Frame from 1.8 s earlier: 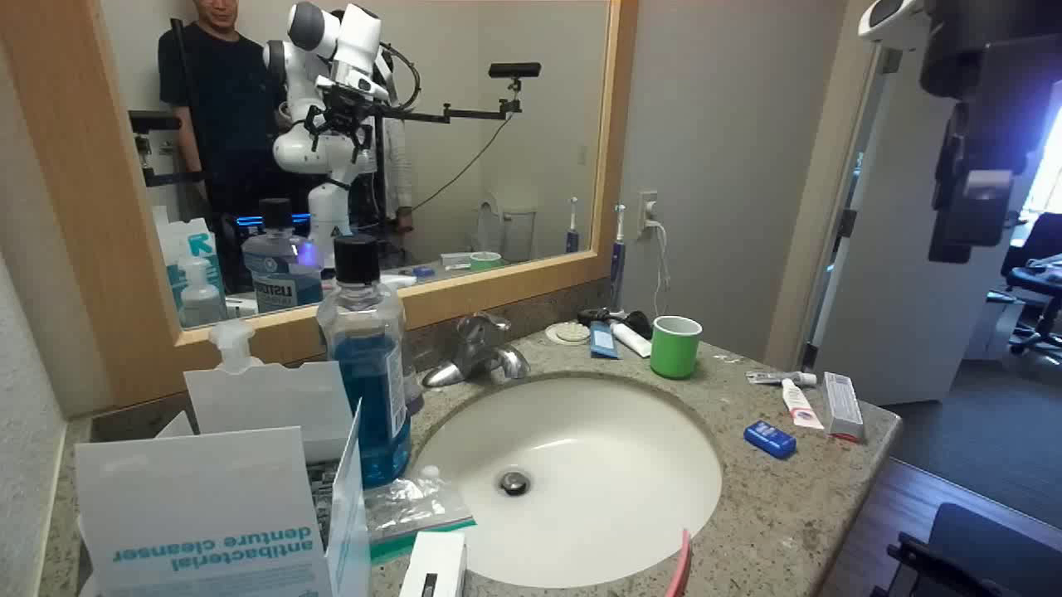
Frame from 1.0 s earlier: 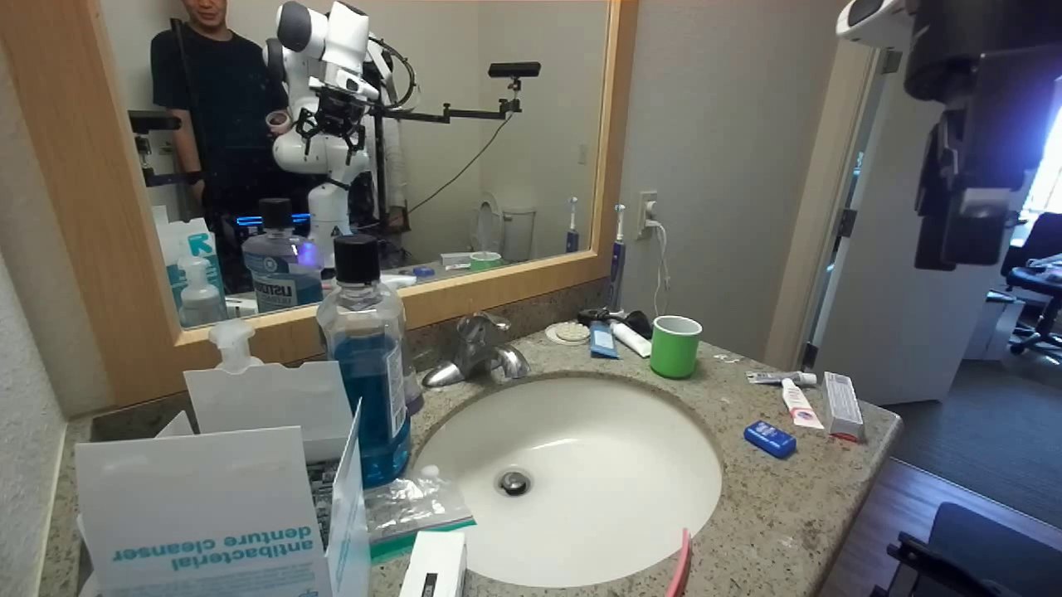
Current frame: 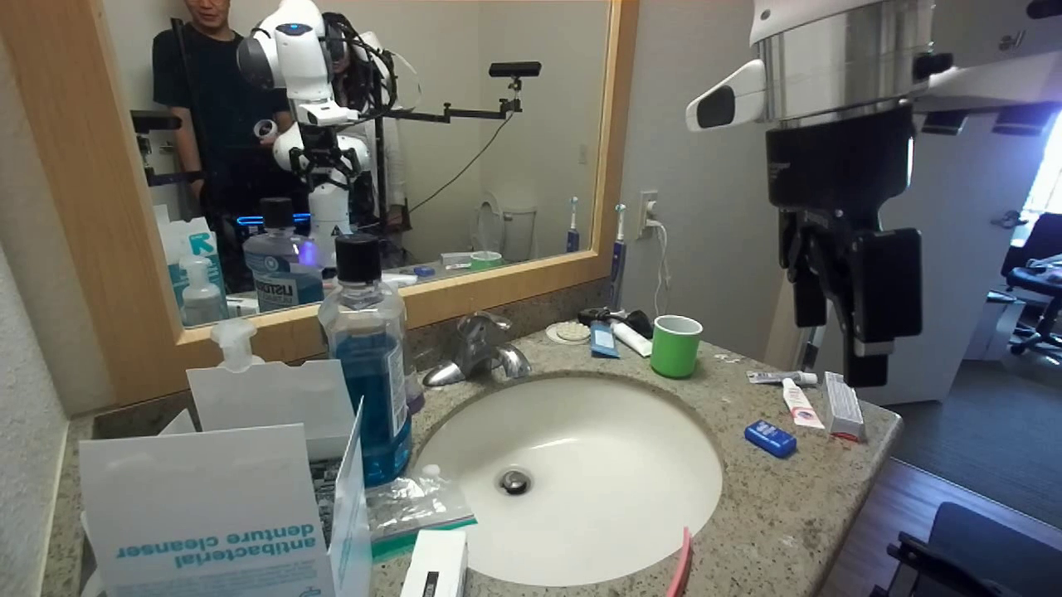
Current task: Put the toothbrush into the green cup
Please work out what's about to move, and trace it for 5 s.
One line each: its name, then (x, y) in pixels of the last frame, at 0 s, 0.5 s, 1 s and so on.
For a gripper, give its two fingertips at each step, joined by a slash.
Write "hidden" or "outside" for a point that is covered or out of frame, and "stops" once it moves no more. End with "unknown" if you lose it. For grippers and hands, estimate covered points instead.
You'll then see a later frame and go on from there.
gripper: (807, 328)/(860, 382) (806, 327)/(860, 382) (789, 359)/(879, 428) (730, 431)/(841, 498) (716, 474)/(838, 522) (715, 477)/(838, 522) (690, 519)/(814, 551) (664, 571)/outside outside outside outside

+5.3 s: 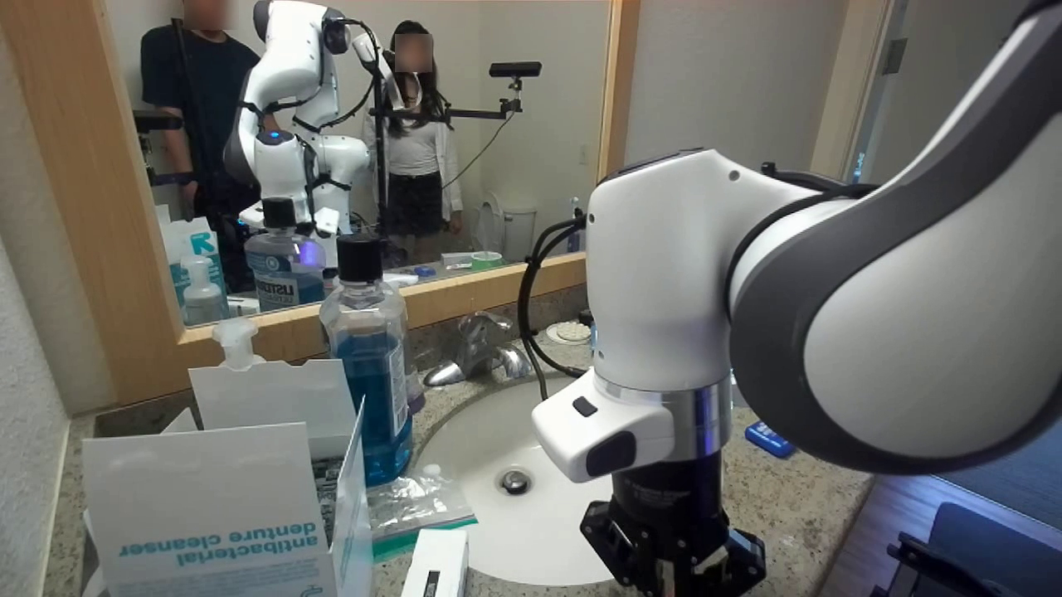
pink toothbrush: (670, 590) (695, 588) (757, 554) (758, 497) (759, 441) (761, 385) (759, 325) (746, 285) (728, 276) (710, 277) (674, 259)
gripper: outside outside (750, 538)/(764, 540) (736, 480)/(750, 483) (741, 427)/(753, 429) (758, 386)/(770, 387) (749, 320)/(761, 321) (734, 282)/(745, 283) (729, 277)/(740, 279) (707, 285)/(717, 287) (674, 266)/(682, 269)

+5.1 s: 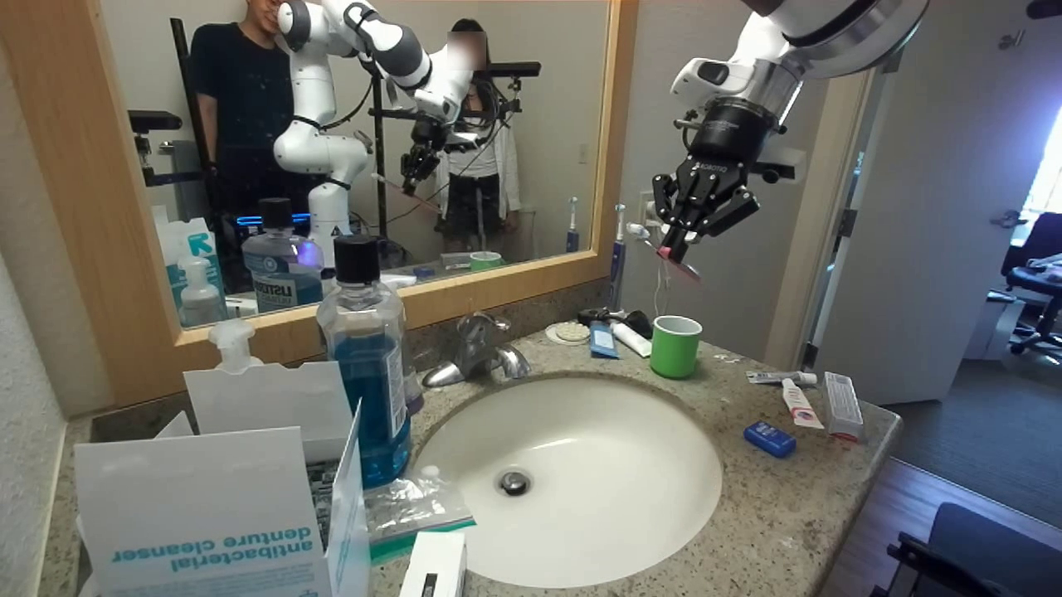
pink toothbrush: (664, 254) (657, 238) (650, 226) (652, 235) (662, 231) (673, 232) (674, 250) (672, 254) (668, 259) (664, 272) (668, 279)
gripper: (665, 261)/(673, 263) (649, 227)/(655, 229) (648, 229)/(654, 231) (649, 242)/(655, 244) (660, 236)/(666, 237) (669, 237)/(675, 237) (670, 258)/(676, 257) (667, 258)/(672, 257) (665, 265)/(670, 265) (657, 278)/(662, 278) (663, 283)/(670, 282)

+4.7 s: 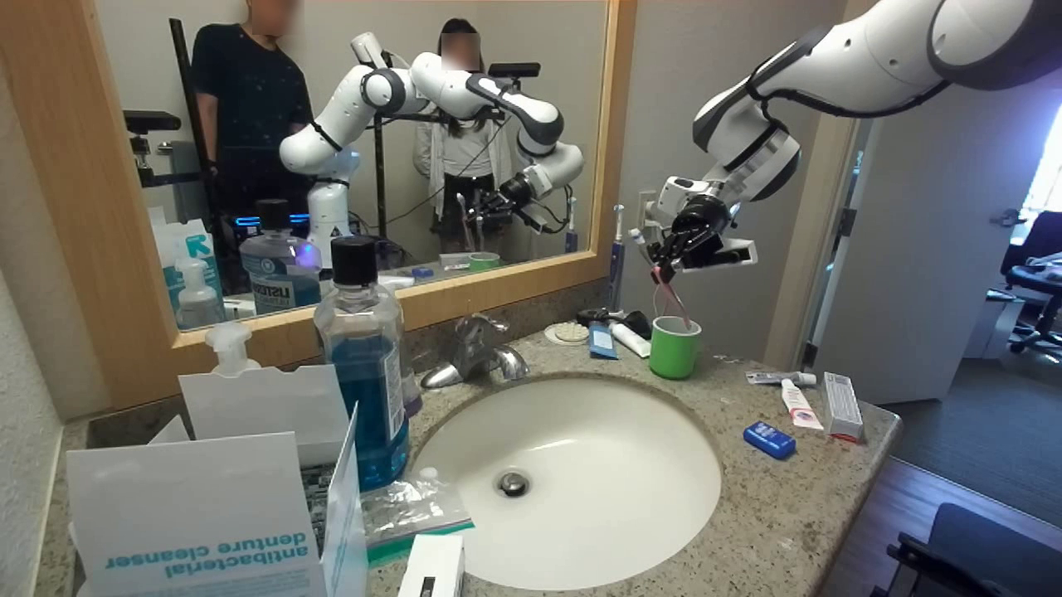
pink toothbrush: (662, 279) (670, 277) (670, 273) (664, 276) (659, 280) (658, 289) (657, 298) (658, 306) (657, 316) stops
gripper: (656, 282)/(662, 282) (668, 283)/(674, 282) (664, 271)/(670, 270) (654, 275)/(660, 275) (653, 280)/(658, 280) (651, 287)/(656, 286) (651, 298)/(657, 297) (652, 308)/(657, 307) (648, 308)/(666, 305) (646, 289)/(686, 283) (644, 260)/(687, 254)

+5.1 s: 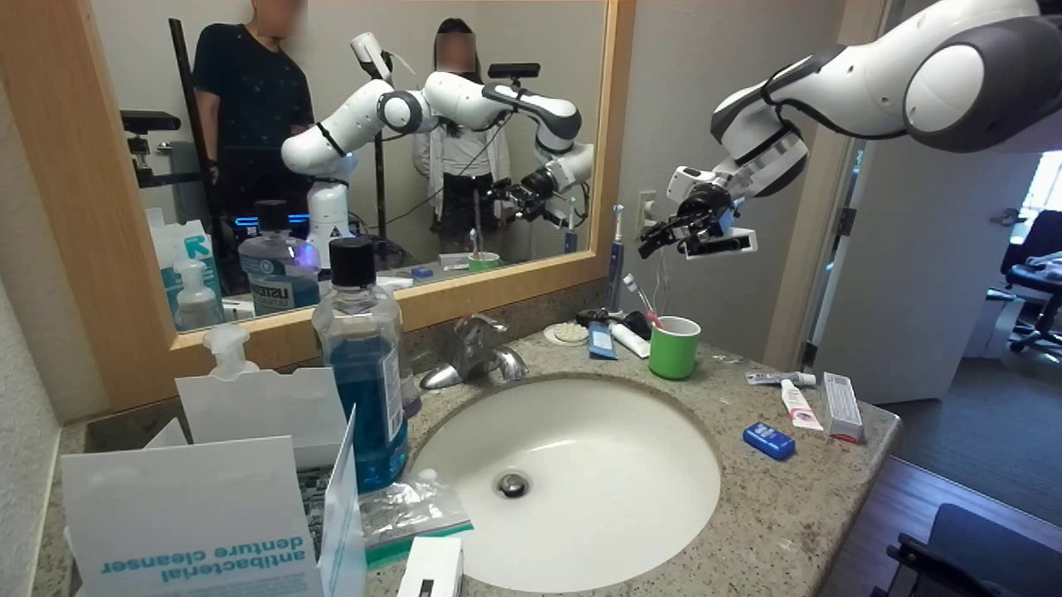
gripper: (643, 256)/(687, 251) (646, 246)/(698, 236) (663, 256)/(726, 241) (703, 295)/(782, 278) (733, 324)/(815, 303) (728, 331)/(810, 313) (730, 336)/(811, 317) (747, 368)/(817, 337) (756, 398)/(814, 360) (766, 406)/(820, 366) (780, 432)/(836, 391)

